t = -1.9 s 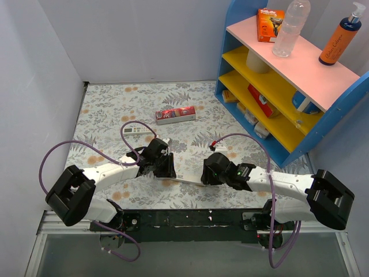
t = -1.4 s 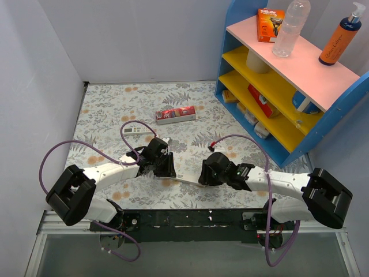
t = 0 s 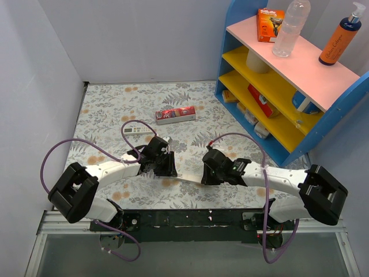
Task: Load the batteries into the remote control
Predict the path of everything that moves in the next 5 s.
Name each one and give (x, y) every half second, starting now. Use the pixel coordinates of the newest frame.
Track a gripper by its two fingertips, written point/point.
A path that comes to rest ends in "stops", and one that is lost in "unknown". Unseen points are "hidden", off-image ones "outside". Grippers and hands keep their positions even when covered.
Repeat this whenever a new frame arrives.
slim white remote control: (189, 179) (189, 177) (191, 178) (193, 179) (194, 179) (198, 170) (221, 149) (229, 145) stops
robot's left gripper: (171, 176)/(177, 175) (173, 177)/(177, 176) (174, 178)/(178, 178) (173, 177)/(181, 176) (145, 154)/(165, 151) (115, 144)/(135, 137) (118, 144)/(139, 138) (134, 141)/(155, 137) (125, 130)/(139, 116) (126, 136)/(135, 122) (128, 135)/(131, 130)
robot's right gripper: (202, 182)/(205, 182) (203, 181)/(205, 181) (203, 179)/(209, 178) (198, 176)/(209, 166) (195, 186)/(200, 173) (197, 178)/(200, 173) (225, 151)/(231, 148) (221, 143)/(234, 139) (228, 147)/(242, 141) (231, 143)/(247, 137) (232, 142)/(248, 137)

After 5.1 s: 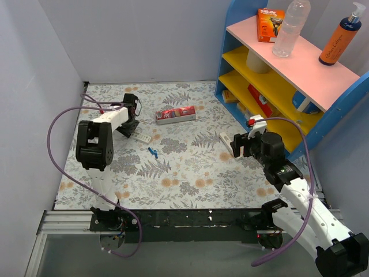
white remote control with buttons and display: (137, 136) (142, 124) (170, 134) (175, 140) (176, 145) (173, 143) (171, 142) (171, 143) (171, 145) (173, 144) (176, 144)
white battery cover: hidden hidden (174, 148) (177, 154) (178, 159) (175, 157) hidden hidden (179, 156) (181, 155) (184, 156)
robot's left gripper: (127, 137)/(131, 131) (131, 121)/(135, 115) (166, 126)/(169, 124) (176, 130)/(177, 130) (174, 133)/(179, 135) (167, 131)/(178, 134) (166, 134)/(176, 133) (169, 134)/(172, 134) (168, 136)/(169, 135) (171, 134)/(172, 134) (173, 134)/(174, 134)
robot's right gripper: (231, 142)/(247, 137) (209, 154)/(219, 146) (186, 158)/(190, 149) (179, 153)/(180, 145) (174, 157)/(174, 154) (170, 150)/(174, 146) (169, 155)/(174, 151) (170, 154)/(177, 149) (180, 154)/(191, 148) (181, 148)/(188, 145) (182, 149)/(184, 148)

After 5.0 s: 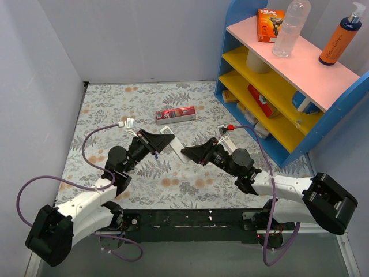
white remote control with buttons and display: (176, 144) (178, 143) (178, 142) (178, 143) (179, 144) (180, 147) (180, 149) (180, 151) (177, 149) (175, 146) (175, 146)
robot's right gripper: (183, 149)/(184, 148) (185, 150)/(188, 149) (188, 155)/(192, 154) (182, 146)/(187, 145) (181, 149)/(184, 148) (184, 153)/(186, 152) (184, 155)/(186, 154) (183, 156)/(186, 156) (182, 155)/(185, 155) (179, 150)/(182, 150) (178, 149)/(181, 150)

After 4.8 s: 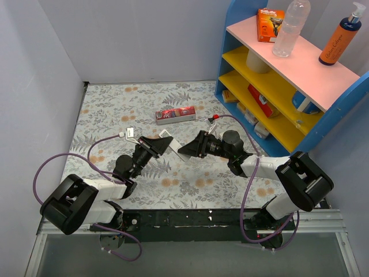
white remote control with buttons and display: (175, 145) (176, 147) (177, 149) (178, 151) (174, 146) (170, 143) (168, 141) (148, 141) (124, 144) (117, 147) (116, 147)
white battery cover: (184, 156) (185, 158) (187, 160) (188, 162) hidden hidden (210, 164) stops
robot's left gripper: (171, 136)/(172, 136) (170, 136)/(171, 136) (172, 137)/(173, 137) (174, 141)/(175, 141) (169, 136)/(170, 135) (166, 135)/(167, 134) (161, 134)/(162, 132) (137, 123)/(139, 121) (110, 137)/(113, 136) (107, 141)/(110, 139) (107, 141)/(110, 139)
robot's right gripper: (178, 150)/(181, 150) (178, 149)/(180, 149) (180, 152)/(182, 152) (183, 157)/(185, 157) (180, 151)/(184, 150) (179, 146)/(186, 142) (194, 150)/(203, 144) (184, 163)/(191, 155) (159, 157)/(165, 150) (150, 149)/(156, 143) (146, 146)/(149, 143)

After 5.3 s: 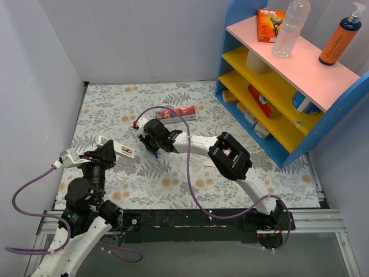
white remote control with buttons and display: (116, 147) (118, 147) (128, 148) (146, 151) (162, 152) (167, 152) stops
robot's left gripper: (107, 141)/(110, 139) (108, 141)/(111, 139) (118, 141)/(121, 140) (143, 142)/(146, 143) (162, 141)/(163, 142) stops
robot's right gripper: (147, 148)/(149, 146) (145, 151)/(146, 151) (153, 150)/(154, 149) (173, 144)/(174, 144) (178, 152)/(178, 151) (172, 153)/(173, 153) (170, 155)/(170, 155) stops

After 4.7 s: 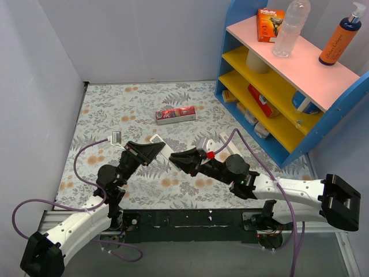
white remote control with buttons and display: (166, 152) (168, 154) (172, 158) (175, 161) stops
robot's left gripper: (164, 142)/(164, 142) (165, 142)/(165, 142) (169, 147)/(169, 147) (175, 150)/(175, 150) stops
robot's right gripper: (170, 156)/(171, 154) (168, 158)/(171, 152) (167, 159)/(172, 145) (173, 166)/(173, 160) (176, 168)/(176, 165) (174, 169)/(173, 164) (177, 167)/(177, 160) (177, 170)/(177, 163) (176, 170)/(176, 168) stops

